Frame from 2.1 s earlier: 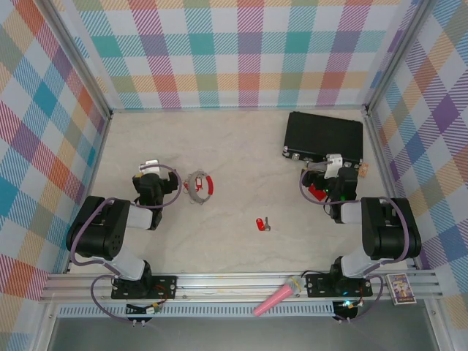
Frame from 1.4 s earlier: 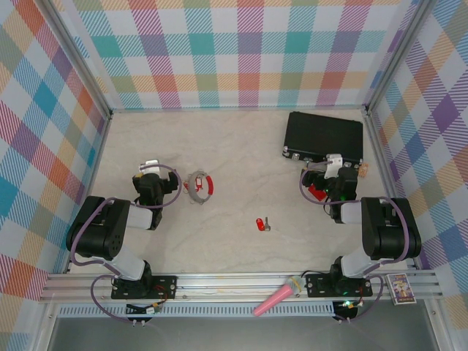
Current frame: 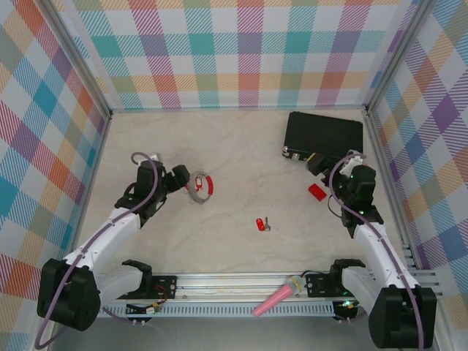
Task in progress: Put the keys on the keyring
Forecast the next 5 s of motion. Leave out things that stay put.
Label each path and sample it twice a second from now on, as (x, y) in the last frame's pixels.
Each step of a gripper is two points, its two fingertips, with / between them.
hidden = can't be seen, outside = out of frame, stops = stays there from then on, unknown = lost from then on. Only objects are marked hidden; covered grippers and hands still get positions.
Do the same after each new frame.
large metal keyring with red handle: (199, 186) (199, 186) (199, 186) (199, 186) (199, 186) (199, 186) (199, 186) (206, 187) (214, 187) (234, 191) (248, 192)
robot's left gripper: (164, 179)/(183, 171) (179, 201)/(190, 197) (188, 202)/(194, 201) (189, 201)/(194, 200) (191, 197)/(197, 196) (197, 199)/(203, 199) (200, 201)/(201, 201) (203, 193)/(203, 193) (209, 173)/(209, 173) (232, 170)/(232, 170) (242, 165)/(242, 165)
robot's right gripper: (312, 156)/(327, 167) (278, 173)/(294, 179) (273, 175)/(290, 180) (271, 176)/(288, 181) (270, 177)/(287, 181) (270, 177)/(287, 181) (269, 177)/(286, 182) (269, 178)/(286, 181) (259, 180)/(274, 178) (255, 175)/(261, 172) (255, 176)/(260, 171)

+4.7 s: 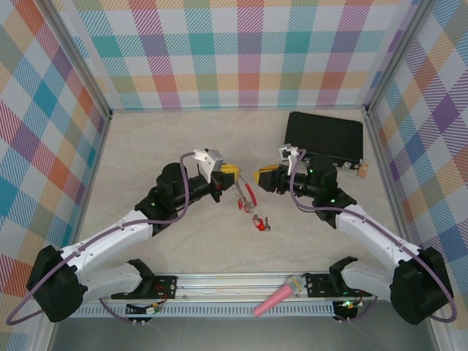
large metal keyring with red handle: (246, 195) (248, 191) (248, 189) (243, 188) (244, 188) (241, 188) (244, 185) (243, 183) (243, 182) (250, 184) (249, 185)
robot's right gripper: (254, 174)/(259, 171) (257, 178)/(261, 173) (253, 174)/(255, 170) (248, 168)/(248, 165) (246, 168)/(246, 167) (247, 166)/(247, 166) (247, 166)/(247, 166) stops

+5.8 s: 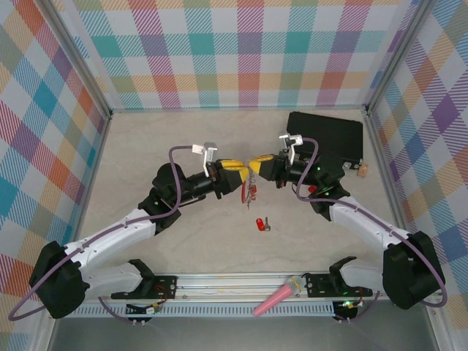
large metal keyring with red handle: (249, 185) (247, 190) (245, 189) (247, 190) (244, 194) (244, 198) (246, 200) (247, 202) (245, 194) stops
robot's left gripper: (243, 164)/(247, 169) (238, 161)/(243, 166) (244, 167)/(245, 168) (246, 168)/(246, 168) (241, 174)/(241, 174) (242, 179)/(242, 179) (244, 181)/(244, 181) (245, 182)/(245, 182) (239, 172)/(242, 174) (234, 163)/(236, 165) (240, 168)/(241, 171)
robot's right gripper: (250, 164)/(250, 164) (249, 168)/(249, 168) (249, 168)/(249, 168) (249, 168)/(249, 168) (258, 173)/(263, 166) (254, 182)/(257, 177) (250, 184)/(251, 180) (247, 185)/(247, 183) (247, 177)/(247, 177) (248, 169)/(248, 169) (247, 169)/(247, 169)

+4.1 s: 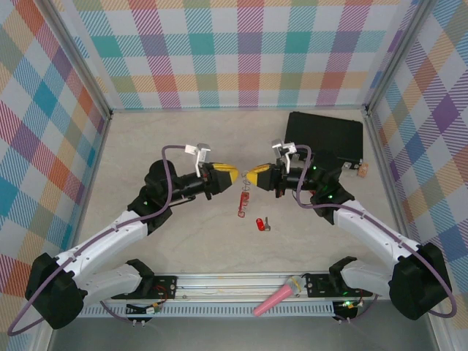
large metal keyring with red handle: (244, 192) (245, 192) (246, 191) (242, 191) (244, 195) (244, 193) (238, 188) (228, 179) stops
robot's left gripper: (235, 169)/(237, 171) (235, 163)/(236, 166) (241, 169)/(243, 172) (244, 168)/(245, 170) (244, 171)/(245, 173) (245, 172)/(245, 172) (239, 170)/(239, 170) (221, 162)/(221, 162) (210, 161)/(210, 161) (217, 166)/(217, 166) (220, 159)/(220, 159)
robot's right gripper: (247, 175)/(247, 175) (248, 169)/(248, 169) (247, 170)/(247, 170) (246, 171)/(246, 171) (246, 172)/(246, 172) (246, 173)/(246, 173) (257, 172)/(264, 162) (257, 175)/(273, 168) (255, 176)/(272, 170) (256, 173)/(272, 170) (257, 172)/(273, 169)

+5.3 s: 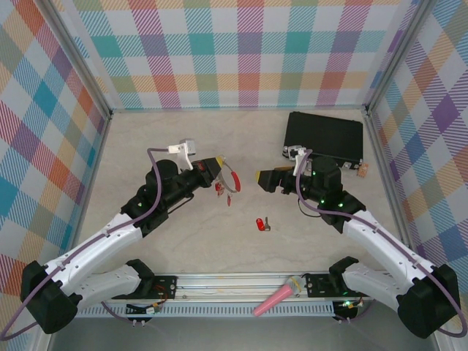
large metal keyring with red handle: (227, 178) (224, 185) (221, 191) (219, 194) stops
robot's left gripper: (220, 159)/(220, 159) (221, 164)/(221, 164) (217, 175)/(217, 175) (211, 179)/(211, 179) stops
robot's right gripper: (257, 173)/(274, 170) (264, 191)/(280, 189) (263, 212)/(277, 211) (258, 219)/(274, 219) (260, 224)/(274, 224) (261, 226)/(275, 226) (267, 228)/(279, 229) (268, 226)/(279, 228) (270, 230)/(277, 234) (267, 230)/(272, 235) (267, 231)/(271, 235)

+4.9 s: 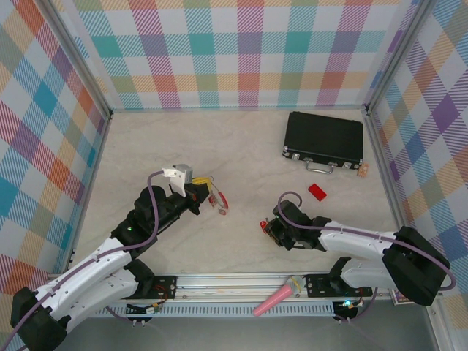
large metal keyring with red handle: (217, 195) (218, 195) (217, 196) (216, 197) (228, 202) (236, 203) (240, 206) (242, 211) (243, 214) (244, 215) (246, 216)
key with red tag: (267, 226) (267, 226) (266, 228) (272, 223) (267, 207) (256, 202) (252, 200) (254, 200) (253, 203) (251, 205) (249, 207)
robot's left gripper: (209, 180)/(209, 180) (209, 180)/(209, 180) (210, 181)/(210, 181) (210, 181)/(210, 181) (222, 185)/(222, 185) (233, 188)/(233, 188) (237, 189)/(237, 189) (240, 195)/(241, 195) (245, 202)/(245, 202) stops
robot's right gripper: (267, 231)/(271, 235) (267, 230)/(269, 234) (270, 231)/(270, 231) (276, 221)/(276, 221) (270, 200)/(270, 200) (255, 195)/(255, 195) (252, 200)/(252, 199) (254, 196)/(254, 195) (254, 195)/(254, 195) (254, 200)/(254, 199) (251, 200)/(251, 200)

